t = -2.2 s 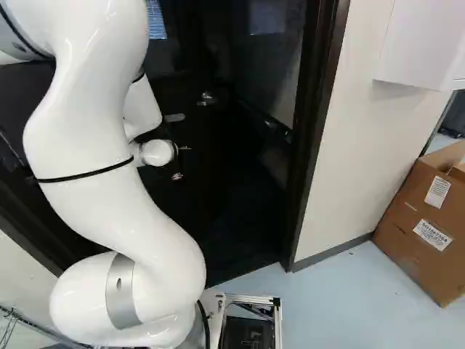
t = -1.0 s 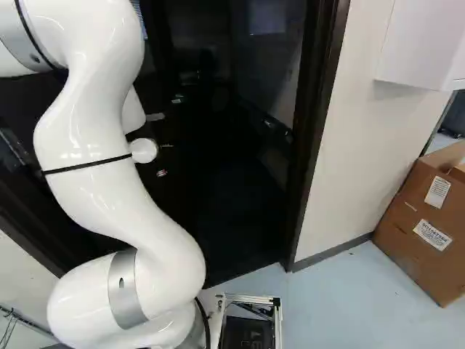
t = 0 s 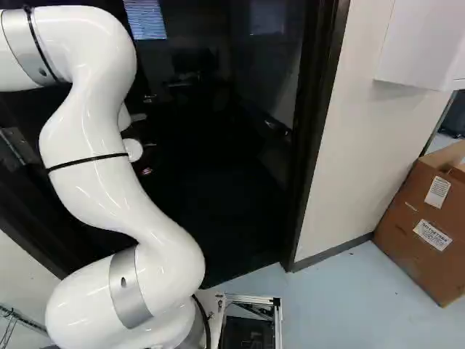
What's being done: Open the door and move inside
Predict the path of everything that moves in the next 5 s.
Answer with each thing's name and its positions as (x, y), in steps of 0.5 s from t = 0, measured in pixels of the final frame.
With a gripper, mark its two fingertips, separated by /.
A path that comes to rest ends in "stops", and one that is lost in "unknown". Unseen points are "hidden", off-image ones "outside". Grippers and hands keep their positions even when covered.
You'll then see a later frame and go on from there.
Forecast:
dark brown door: (99, 118) (91, 117) (87, 116) stops
black robot gripper: (133, 127)/(141, 127) (126, 127)/(134, 127) (122, 127)/(130, 127) (122, 128)/(130, 128) (125, 129)/(133, 129) (129, 130)/(137, 130) (134, 132)/(143, 132) (140, 134)/(149, 134) (147, 137)/(156, 137) (155, 139)/(164, 139) (163, 142)/(173, 142)

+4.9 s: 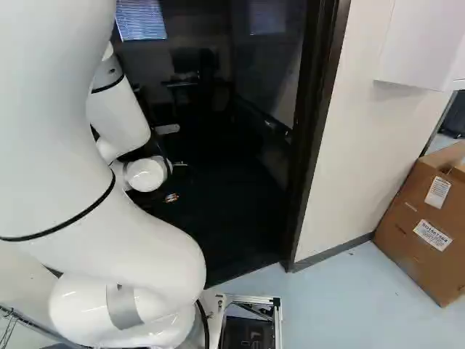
dark brown door: (85, 116) (85, 116) (85, 116) (85, 116) (85, 117) (84, 119) (83, 125) (85, 137) (87, 152) (84, 166) (79, 179)
black robot gripper: (161, 142)/(171, 142) (170, 145)/(180, 145) (179, 148)/(190, 148) (187, 150)/(199, 150) stops

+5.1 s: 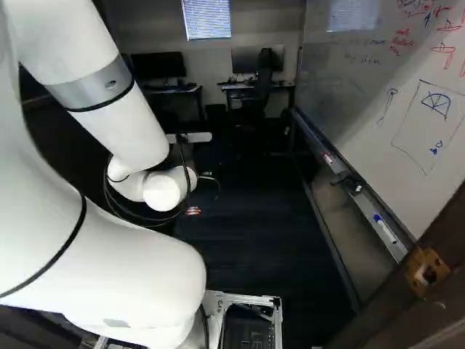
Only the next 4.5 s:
dark brown door: (78, 182) (73, 195) (67, 207) (61, 222) (53, 242) (46, 263) (40, 279) (36, 291) stops

